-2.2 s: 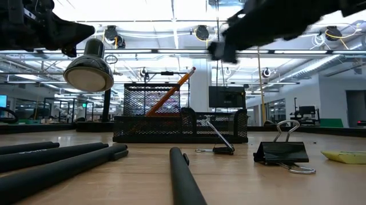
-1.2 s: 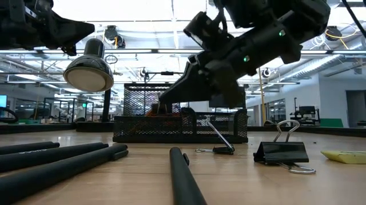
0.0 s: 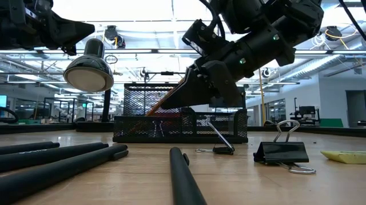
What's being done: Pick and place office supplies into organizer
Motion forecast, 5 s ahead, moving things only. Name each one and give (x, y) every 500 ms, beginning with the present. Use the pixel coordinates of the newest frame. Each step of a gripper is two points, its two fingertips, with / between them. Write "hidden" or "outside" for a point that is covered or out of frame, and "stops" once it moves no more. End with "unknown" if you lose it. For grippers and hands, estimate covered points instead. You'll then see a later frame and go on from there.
black binder clip: (220, 145) (220, 145) (220, 145) (220, 145) (220, 145) (220, 145) (220, 145) (221, 145) (224, 141) (226, 138) (185, 97)
black binder clip: (283, 150) (283, 150) (281, 150) (274, 151) stops
robot's left gripper: (96, 29)/(95, 28) (96, 31)/(95, 30) (96, 32)/(95, 31) (96, 35)/(95, 34) (96, 35)/(95, 34) (96, 35)/(95, 35) (96, 39)/(96, 38) (97, 42)/(97, 42) stops
robot's right gripper: (160, 117)/(161, 116) (237, 60)/(227, 64) (278, 123)/(255, 121) (276, 132)/(246, 129) (279, 130)/(249, 129) (235, 103)/(216, 102) (231, 100)/(212, 103) (202, 137)/(185, 134) (216, 158)/(200, 155) (215, 157)/(213, 157) (147, 56)/(147, 56)

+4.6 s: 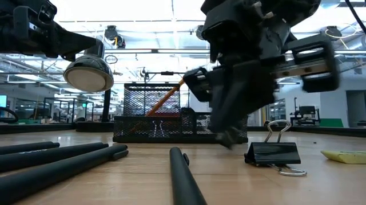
black binder clip: (158, 130) (158, 130) (158, 130) (168, 130) (174, 130) stops
black binder clip: (227, 137) (174, 86) (153, 92) (158, 106) (153, 129) stops
black mesh desk organizer: (178, 118) (178, 118) (178, 118) (188, 118) (193, 119) stops
robot's right gripper: (205, 148)/(205, 148) (143, 56)/(143, 56) (138, 94)/(138, 94) (142, 109)/(142, 109) (143, 108)/(143, 107) (200, 114)/(198, 113) (238, 157)/(238, 157) (239, 158)/(239, 158) (267, 94)/(258, 96) (303, 67)/(265, 71) (279, 157)/(246, 140)

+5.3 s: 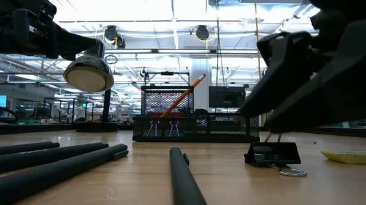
black binder clip: (274, 151) (275, 149) (212, 112) (163, 86) (168, 106) (174, 116) (180, 123) (182, 127) stops
robot's right gripper: (259, 155)/(238, 139) (263, 166)/(259, 163) (184, 78)/(184, 78) (156, 92)/(157, 92) (161, 108)/(161, 108) (169, 118)/(169, 118) (166, 117)/(167, 116) (165, 108)/(166, 104) (196, 74)/(194, 73) (309, 126)/(284, 124) (350, 152)/(315, 147)

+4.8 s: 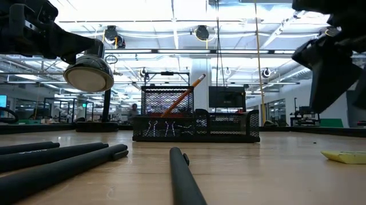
yellow eraser: (347, 157) (347, 157) (346, 157) (345, 157) (296, 125) (215, 73) (178, 93) (169, 117) (170, 129) (167, 130) (166, 130)
robot's right gripper: (347, 133)/(309, 133) outside/(326, 163) outside/(343, 194) outside/(346, 201) (318, 166)/(312, 164) (209, 73)/(207, 74) (168, 102)/(169, 102) (167, 127)/(168, 126) (166, 126)/(168, 123) (152, 106)/(154, 103) (178, 52)/(175, 53)

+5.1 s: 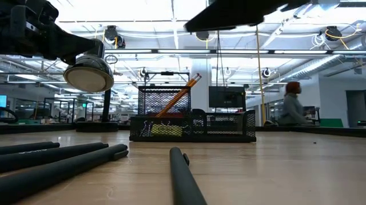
robot's left gripper: (97, 45)/(96, 44) (96, 55)/(95, 54) (83, 50)/(82, 48) outside outside (33, 93)/(37, 92) (47, 105)/(69, 98) (36, 142)/(59, 136) (15, 184)/(36, 187) (11, 181)/(27, 185) (17, 184)/(23, 186)
robot's right gripper: (187, 44)/(184, 45) (235, 48)/(235, 48) (248, 87)/(248, 87) (260, 94)/(260, 94) (257, 94)/(257, 94) (255, 88)/(255, 88) (256, 91)/(256, 91) (257, 94)/(257, 94) (257, 96)/(257, 96) (258, 99)/(258, 99) (259, 99)/(258, 99)

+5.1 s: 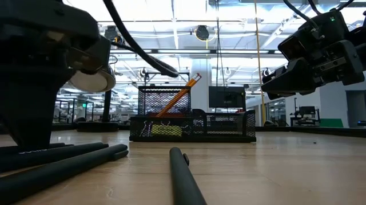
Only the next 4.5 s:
black pen: (29, 149) (64, 97) (144, 66) (189, 54) (180, 71) (170, 87) (168, 100) (169, 105) stops
robot's left gripper: (26, 182)/(30, 183) (121, 90)/(123, 90) (205, 4)/(207, 3) (199, 46)/(201, 45) (183, 73)/(184, 72) (183, 77)/(184, 77) (181, 81)/(184, 79) (176, 64)/(182, 62) (104, 85)/(113, 78) (73, 150)/(93, 148)
robot's right gripper: (259, 99)/(258, 99) (259, 101)/(259, 101) (259, 100)/(259, 100) (262, 107)/(261, 107) (262, 108)/(262, 108) (260, 103)/(259, 103) (259, 102)/(259, 102) (261, 106)/(261, 106) (260, 103)/(259, 103) (256, 100)/(256, 100)

